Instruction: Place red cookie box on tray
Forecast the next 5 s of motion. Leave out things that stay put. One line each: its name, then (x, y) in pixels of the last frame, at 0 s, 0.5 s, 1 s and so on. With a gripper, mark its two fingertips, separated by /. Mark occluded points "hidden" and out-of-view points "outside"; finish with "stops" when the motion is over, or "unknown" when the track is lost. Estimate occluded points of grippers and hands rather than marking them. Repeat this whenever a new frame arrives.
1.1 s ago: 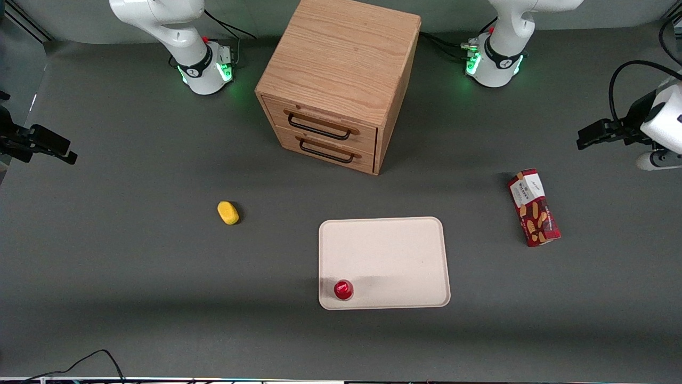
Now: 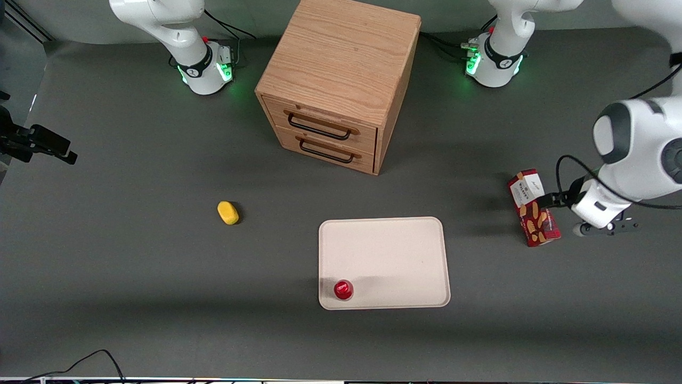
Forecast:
red cookie box: (534, 208) (533, 208) (532, 208) (543, 186) (529, 181) (508, 181) (443, 227) (420, 253) stops
gripper: (541, 206)/(574, 203) (526, 217)/(555, 213) (530, 216)/(541, 214) (540, 198)/(542, 198) (587, 148)/(589, 147) (523, 184)/(525, 183) (441, 239)/(443, 238) (427, 261)/(429, 260) (422, 262)/(423, 262) (420, 266)/(432, 260) (426, 247)/(456, 233)

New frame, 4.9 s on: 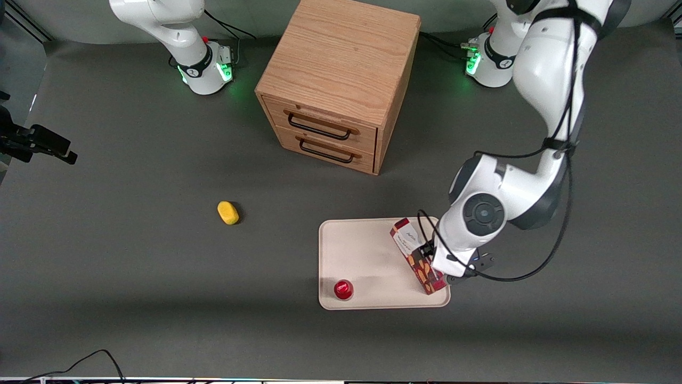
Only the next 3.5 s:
gripper: (423, 254)/(451, 239) (491, 216)/(529, 207) (551, 170)/(590, 167) (586, 132)/(632, 127) (584, 136)/(630, 132) (563, 148)/(607, 146) (542, 153)/(583, 150) (492, 188)/(529, 180)

